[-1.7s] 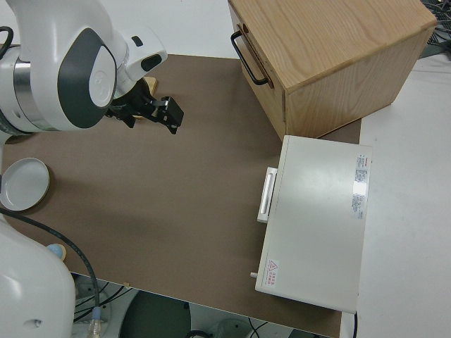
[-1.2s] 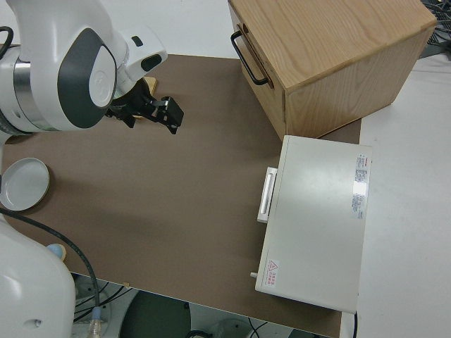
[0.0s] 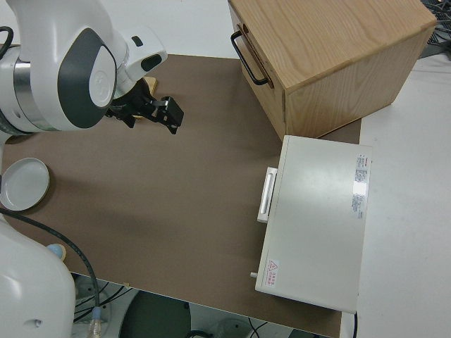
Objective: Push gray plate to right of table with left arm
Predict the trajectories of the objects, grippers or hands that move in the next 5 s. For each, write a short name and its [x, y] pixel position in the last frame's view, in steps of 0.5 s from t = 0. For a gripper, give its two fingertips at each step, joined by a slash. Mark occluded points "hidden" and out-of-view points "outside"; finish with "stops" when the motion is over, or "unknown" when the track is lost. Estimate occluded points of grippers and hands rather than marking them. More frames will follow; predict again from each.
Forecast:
gray plate: [25, 184] [25, 184] [25, 184] [25, 184] [25, 184] [25, 184] [25, 184] [26, 185] [30, 186] [42, 189] [56, 192]
left gripper: outside outside outside outside [3, 180]/[1, 189] [5, 181]/[2, 188] [7, 182]/[4, 187] [9, 184]/[7, 187] [12, 185]/[10, 188] [24, 188]/[21, 191] [37, 192]/[34, 194]

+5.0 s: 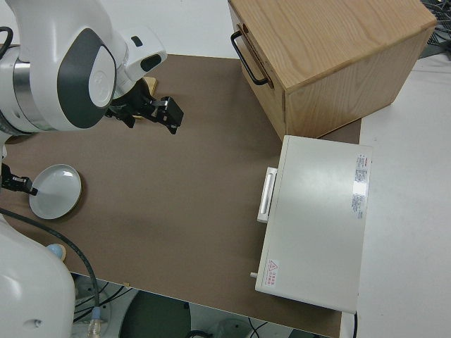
gray plate: [56, 192] [74, 197] [93, 203] [111, 205] [127, 204] [140, 203] stops
left gripper: [37, 192]/[34, 194] [55, 198]/[51, 201] [72, 205]/[69, 208] [89, 207]/[86, 209] [105, 204]/[101, 207] [115, 199]/[110, 202] [102, 183]/[91, 187] [89, 166]/[72, 171] outside outside outside

